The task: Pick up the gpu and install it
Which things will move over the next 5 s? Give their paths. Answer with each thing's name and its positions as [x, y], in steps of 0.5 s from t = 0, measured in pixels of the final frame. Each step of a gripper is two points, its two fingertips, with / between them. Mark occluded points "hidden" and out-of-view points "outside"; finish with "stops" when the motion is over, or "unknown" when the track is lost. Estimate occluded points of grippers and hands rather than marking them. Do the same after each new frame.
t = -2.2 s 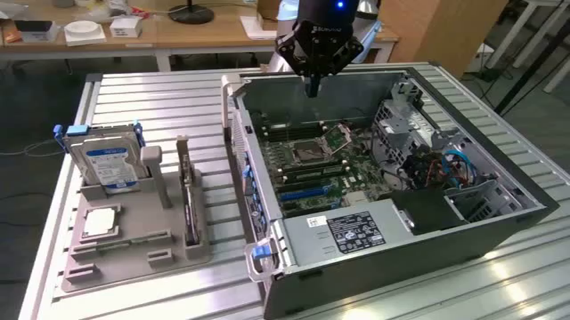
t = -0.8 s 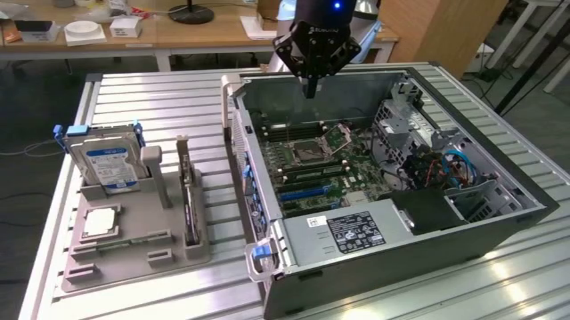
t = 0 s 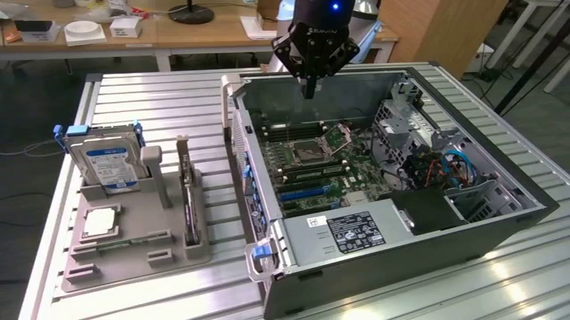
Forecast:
gripper: [307, 95]/[306, 95] [306, 96]/[305, 96] [304, 96]/[304, 96] [303, 97]/[303, 97] [301, 97]/[301, 97] [299, 98]/[299, 98] [296, 99]/[296, 99] [293, 100]/[293, 100] [290, 100]/[290, 100] [286, 102]/[286, 102] [282, 103]/[282, 103]

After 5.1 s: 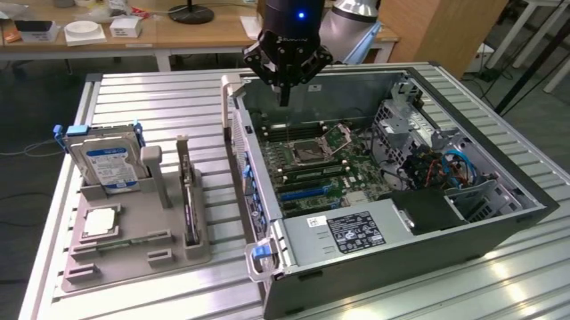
gripper: [282, 103]/[281, 103] [278, 104]/[277, 104] [274, 105]/[274, 105] [271, 106]/[271, 106] [268, 106]/[268, 107] [265, 107]/[265, 107] [263, 108]/[262, 108] [260, 109]/[260, 109] [257, 110]/[257, 110] [255, 111]/[254, 111] [252, 112]/[252, 112]

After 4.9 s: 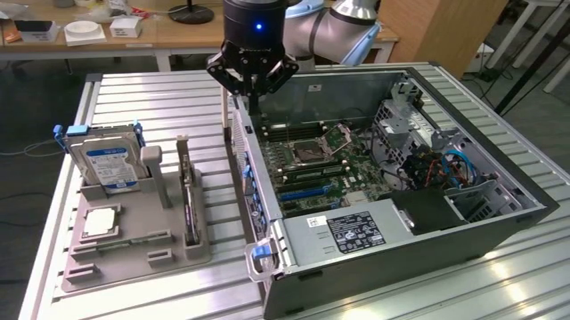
gripper: [253, 111]/[252, 112] [250, 112]/[249, 112] [247, 113]/[246, 113] [243, 114]/[243, 114] [240, 115]/[240, 115] [237, 116]/[237, 116] [234, 117]/[234, 117] [231, 118]/[231, 118] [230, 120]/[229, 120] [230, 124]/[230, 124] [230, 128]/[230, 128]

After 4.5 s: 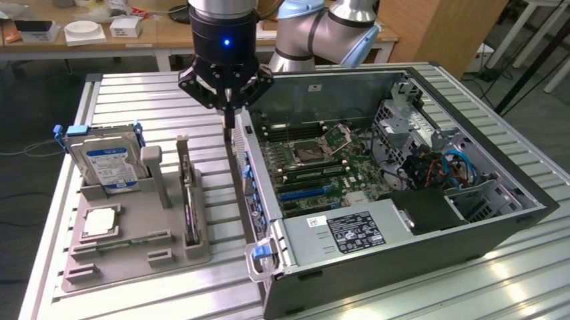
gripper: [230, 124]/[230, 124] [230, 128]/[230, 128] [230, 132]/[230, 132] [229, 137]/[229, 137] [226, 142]/[226, 142] [221, 146]/[221, 146] [216, 150]/[215, 150] [209, 154]/[209, 154] [201, 157]/[201, 157] [193, 160]/[192, 160] [185, 163]/[184, 163]

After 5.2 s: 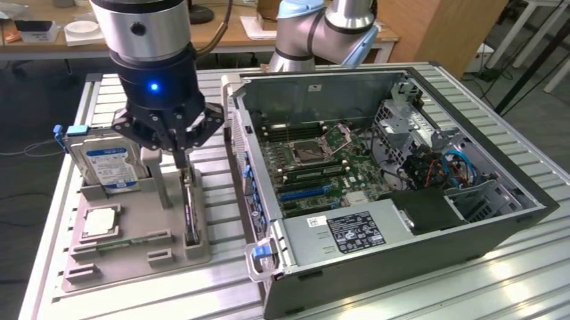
gripper: [183, 163]/[182, 163] [178, 164]/[178, 165] [178, 165]/[177, 165] [178, 165]/[177, 165] [178, 165]/[177, 165] [185, 164]/[170, 165] [190, 163]/[164, 165] [191, 163]/[163, 166] [193, 166]/[166, 168] [196, 170]/[168, 172] [197, 174]/[170, 176]

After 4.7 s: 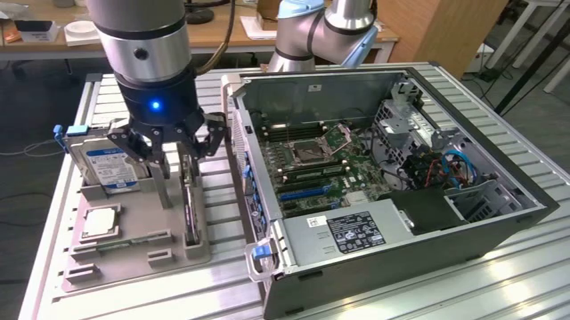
gripper: [196, 171]/[169, 174] [197, 175]/[171, 178] [198, 179]/[172, 182] [199, 183]/[173, 185] [200, 186]/[174, 189] [200, 190]/[175, 192] [200, 193]/[176, 196] [201, 195]/[176, 200] [200, 198]/[176, 204] [199, 202]/[176, 207] [200, 205]/[176, 210]

